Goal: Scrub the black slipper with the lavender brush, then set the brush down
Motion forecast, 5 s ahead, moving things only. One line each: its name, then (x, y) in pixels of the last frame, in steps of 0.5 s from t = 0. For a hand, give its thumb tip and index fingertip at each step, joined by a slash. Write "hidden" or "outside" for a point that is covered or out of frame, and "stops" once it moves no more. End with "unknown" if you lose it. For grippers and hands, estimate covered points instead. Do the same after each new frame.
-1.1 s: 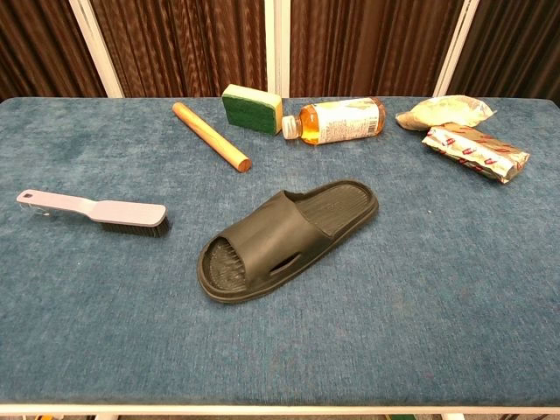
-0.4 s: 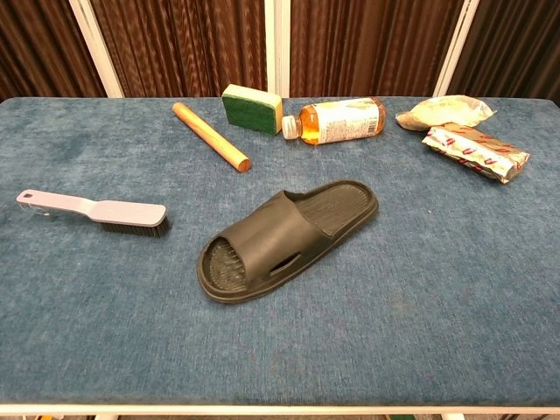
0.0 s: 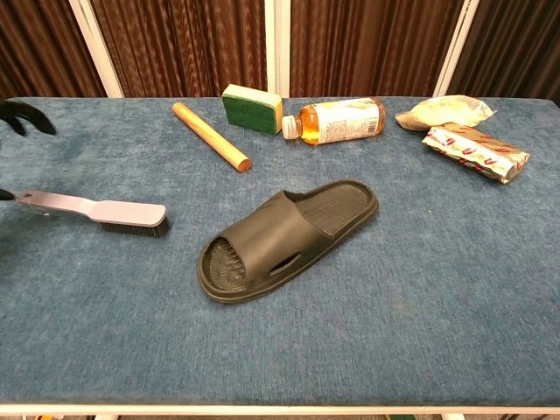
lavender brush: (101, 213) (101, 213) (100, 213) (100, 213) (100, 214) (105, 205) (110, 165) (133, 167) (169, 206) (211, 219) (221, 213)
left robot hand: (14, 197)/(54, 133) (57, 228)/(87, 192) (59, 234)/(76, 200) (57, 240)/(73, 205) (71, 227)/(80, 202) (81, 218)/(80, 201) (76, 183)/(85, 171) (97, 179)/(116, 164) (135, 197)/(164, 176) (173, 217)/(191, 195) (188, 213)/(202, 191)
right robot hand: outside outside outside outside outside outside outside outside (388, 225)/(311, 162) (378, 235)/(310, 181) (371, 235)/(311, 191)

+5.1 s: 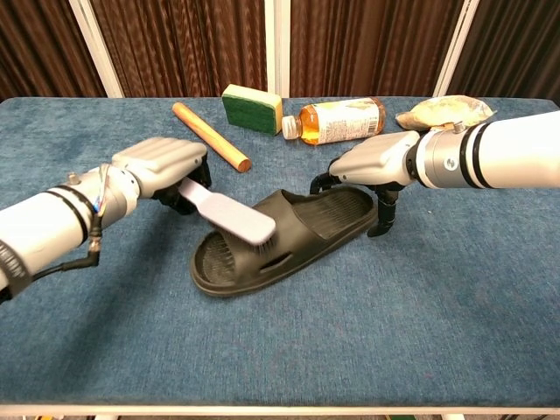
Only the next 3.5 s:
lavender brush: (222, 211) (222, 189) (227, 207) (221, 214) (213, 216) (203, 186) (141, 172) (130, 194)
black slipper: (282, 240) (276, 237) (276, 239) (274, 238) (272, 236) (271, 236) (268, 242) (267, 243)
left robot hand: (190, 211)/(204, 190) (184, 195)/(198, 174) (190, 211)/(205, 191) (183, 217)/(199, 196) (172, 218)/(190, 196) (167, 189)/(179, 171) (107, 181)/(116, 161) (110, 202)/(111, 139)
right robot hand: (369, 234)/(312, 192) (368, 237)/(311, 195) (368, 239)/(311, 196) (368, 240)/(311, 197) (368, 240)/(311, 198) (368, 240)/(311, 198) (383, 208)/(318, 147) (467, 143)/(408, 65)

